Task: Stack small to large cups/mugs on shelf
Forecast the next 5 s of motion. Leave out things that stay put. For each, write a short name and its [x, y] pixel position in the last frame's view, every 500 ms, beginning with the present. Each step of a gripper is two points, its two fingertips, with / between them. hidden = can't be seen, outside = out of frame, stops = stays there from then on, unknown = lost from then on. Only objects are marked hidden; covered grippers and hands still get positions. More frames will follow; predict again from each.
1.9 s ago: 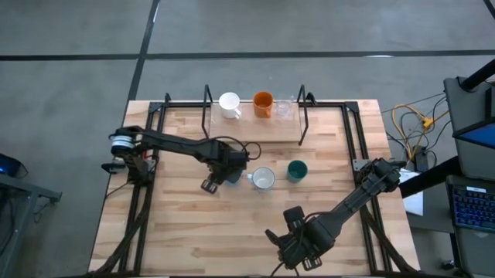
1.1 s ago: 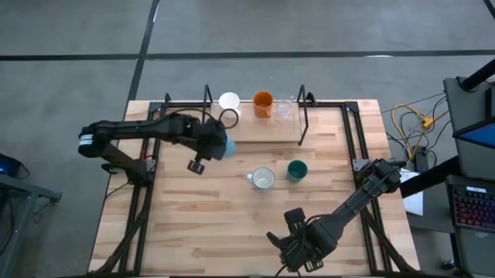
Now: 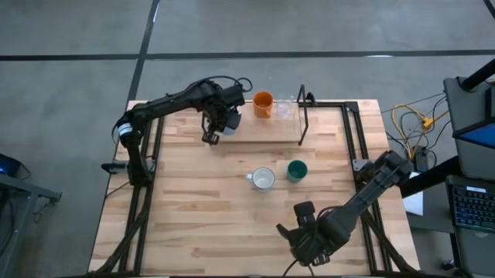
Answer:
robot's left gripper: [222, 128]/[222, 128] [222, 126]/[222, 126] [223, 128]/[223, 128] [223, 125]/[222, 125] [222, 125]/[222, 126] [222, 123]/[221, 129] [222, 121]/[221, 129] [222, 119]/[221, 128] [219, 115]/[219, 124] [205, 112]/[206, 122] [189, 131]/[189, 142]
robot's right gripper: [305, 241]/[301, 229] [305, 240]/[300, 228] [304, 240]/[300, 228] [305, 239]/[301, 227] [305, 239]/[301, 227] [305, 239]/[300, 227] [304, 239]/[300, 227] [304, 239]/[300, 227] [304, 239]/[300, 227] [285, 218]/[282, 206] [270, 197]/[268, 186]

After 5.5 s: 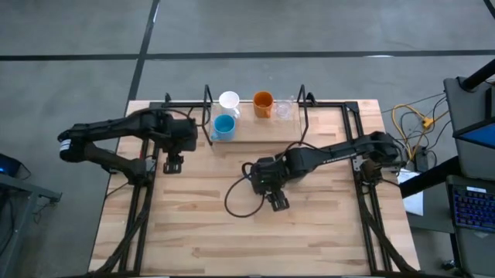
robot's left gripper: [183, 149]/[182, 159] [183, 149]/[183, 160] [183, 149]/[183, 160] [184, 149]/[183, 160] [183, 150]/[183, 160] [183, 150]/[183, 160] [184, 150]/[184, 160] [192, 155]/[191, 165] [189, 157]/[188, 167] [193, 156]/[191, 165] [198, 154]/[196, 164]
robot's right gripper: [265, 197]/[262, 186] [264, 191]/[262, 181] [269, 193]/[268, 186] [270, 189]/[270, 189] [271, 191]/[271, 190] [268, 194]/[267, 189] [268, 195]/[266, 188] [269, 186]/[267, 178] [290, 179]/[289, 171] [299, 177]/[300, 169] [289, 181]/[289, 174]

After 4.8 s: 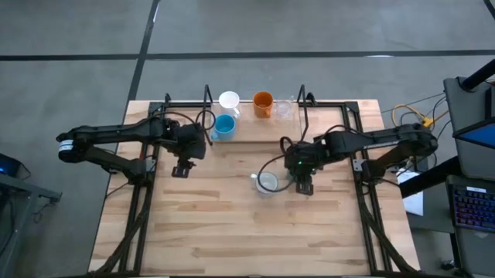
white patterned mug: [266, 185] [266, 185] [266, 185] [266, 186] [266, 186] hidden hidden [257, 132] stops
robot's right gripper: [292, 180]/[292, 172] [280, 189]/[280, 181] [271, 196]/[270, 188] [268, 202]/[266, 194] [272, 197]/[271, 197] [267, 179]/[267, 179] [262, 154]/[262, 154] [261, 145]/[260, 145] [260, 139]/[260, 138] stops

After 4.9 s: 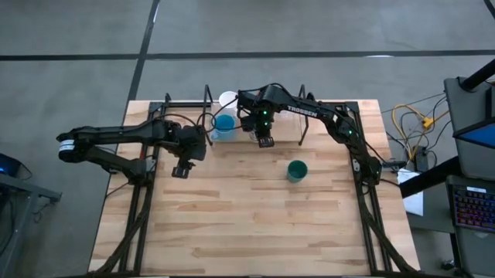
robot's left gripper: [198, 154]/[195, 164] [198, 154]/[195, 164] [198, 154]/[195, 164] [197, 154]/[195, 164] [192, 150]/[191, 160] [191, 148]/[190, 158] [227, 145]/[223, 155] [269, 171]/[261, 177] [288, 160]/[280, 165] [289, 173]/[280, 177] [293, 170]/[284, 173]
robot's right gripper: [259, 139]/[259, 138] [255, 138]/[255, 135] [254, 134]/[254, 132] [254, 132]/[253, 128] [266, 146]/[267, 137] [299, 171]/[301, 159] [319, 184]/[321, 171] [327, 189]/[328, 176] stops

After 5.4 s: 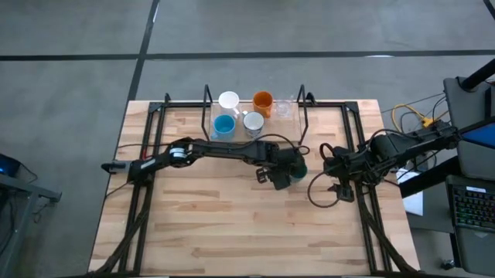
dark green cup: [296, 171] [281, 166] [283, 156] [270, 142] [265, 153] [265, 156] [269, 158] stops
robot's left gripper: [292, 173]/[285, 175] [275, 166]/[275, 166] [274, 154]/[274, 154] [261, 146]/[261, 146] [257, 156]/[257, 156] [258, 156]/[258, 156] [264, 160]/[264, 160] [264, 159]/[262, 161] [257, 147]/[255, 150] [240, 126]/[239, 130] [214, 133]/[214, 138]
robot's right gripper: [328, 190]/[327, 176] [325, 189]/[325, 175] [323, 190]/[322, 177] [321, 190]/[319, 177] [317, 191]/[314, 178] [318, 192]/[315, 178] [318, 192]/[315, 179] [317, 192]/[314, 179] [314, 185]/[313, 172] [297, 164]/[298, 152] [284, 165]/[284, 154]

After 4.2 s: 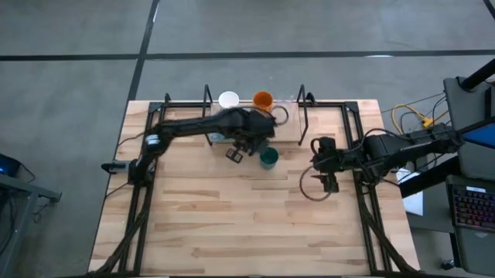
dark green cup: [268, 158] [268, 158] [268, 158] [268, 158] [267, 159] [265, 159] [268, 152] [271, 144] [276, 137] [281, 130] [284, 126]
robot's left gripper: [250, 139]/[247, 142] [230, 123]/[230, 128] [210, 138]/[210, 142] [208, 140]/[209, 145] [210, 143]/[211, 147] [208, 146]/[209, 149] [210, 145]/[211, 149] [209, 145]/[211, 149] [207, 153]/[207, 157] stops
robot's right gripper: [311, 176]/[310, 163] [285, 155]/[288, 144] [281, 173]/[278, 161] [276, 170]/[273, 160] [273, 172]/[270, 163] [270, 173]/[267, 164] [270, 167]/[269, 167] [270, 156]/[270, 156] [280, 129]/[280, 129] stops

